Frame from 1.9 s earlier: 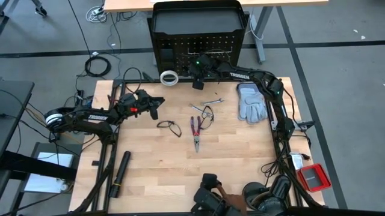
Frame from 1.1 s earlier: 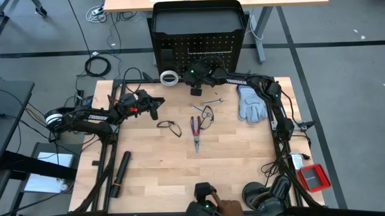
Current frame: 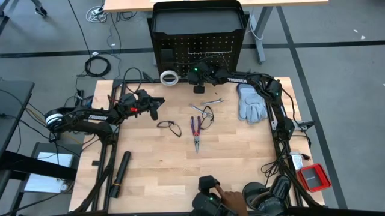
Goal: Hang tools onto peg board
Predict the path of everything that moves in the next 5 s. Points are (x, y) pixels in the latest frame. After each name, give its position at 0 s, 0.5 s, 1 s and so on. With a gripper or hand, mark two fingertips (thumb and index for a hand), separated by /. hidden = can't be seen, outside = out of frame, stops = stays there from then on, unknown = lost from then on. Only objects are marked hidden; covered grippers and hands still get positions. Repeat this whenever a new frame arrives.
black and silver spirit level: hidden hidden hidden hidden hidden (190, 118) (188, 125) (185, 127) stops
human hand: (214, 196)/(217, 185) (214, 201)/(216, 189) (213, 207)/(216, 196) (213, 215)/(216, 206) outside outside outside outside outside outside outside
robot's left gripper: (164, 98)/(165, 100) (164, 98)/(165, 100) (164, 98)/(165, 100) (164, 99)/(165, 100) (164, 100)/(165, 102) (164, 104)/(165, 105) (165, 106)/(166, 108) (157, 92)/(160, 94) (161, 88)/(166, 91) (163, 84)/(168, 87) (162, 78)/(167, 80)
robot's right gripper: (193, 79)/(194, 73) (193, 76)/(193, 73) (195, 78)/(195, 76) (194, 88)/(195, 86) (193, 108)/(193, 105) (193, 118)/(190, 117) (190, 131)/(187, 129) (188, 123)/(185, 118) (190, 109)/(190, 102) (196, 108)/(196, 102) (196, 111)/(196, 105)

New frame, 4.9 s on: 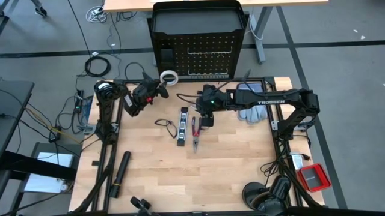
white tape roll: (169, 78) (169, 78) (168, 78) (169, 77) (168, 79) (167, 81) (167, 83) (163, 93) (164, 101) (166, 105) (168, 109)
robot's left gripper: (161, 80)/(167, 81) (162, 79)/(165, 79) (164, 79)/(164, 79) (165, 79)/(165, 79) (167, 79)/(167, 79) (163, 83)/(164, 83) (164, 83)/(164, 83) (160, 93)/(161, 93) (159, 96)/(160, 97) (162, 103)/(165, 106) (162, 99)/(166, 104)
robot's right gripper: (196, 110)/(196, 104) (196, 111)/(196, 105) (195, 110)/(196, 104) (194, 110)/(194, 104) (193, 111)/(194, 105) (193, 112)/(194, 106) (193, 112)/(194, 106) (193, 112)/(194, 106) (193, 116)/(193, 109) (193, 121)/(193, 114) (215, 113)/(215, 105)

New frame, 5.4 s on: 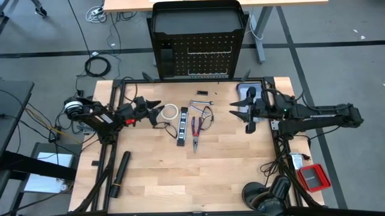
robot's left gripper: (161, 101)/(165, 106) (171, 104)/(174, 108) (169, 102)/(172, 106) (158, 97)/(162, 102) (149, 102)/(153, 106) (152, 111)/(154, 116) (154, 116)/(155, 119) (154, 119)/(155, 121) (154, 122)/(155, 123) (155, 134)/(155, 135) (155, 138)/(155, 138)
robot's right gripper: (230, 112)/(230, 105) (233, 110)/(234, 104) (238, 112)/(238, 105) (241, 111)/(241, 105) (245, 112)/(245, 106) (253, 111)/(254, 105) (252, 112)/(252, 105) (248, 113)/(249, 106) (247, 114)/(248, 108) (243, 122)/(242, 115) (241, 123)/(241, 118)

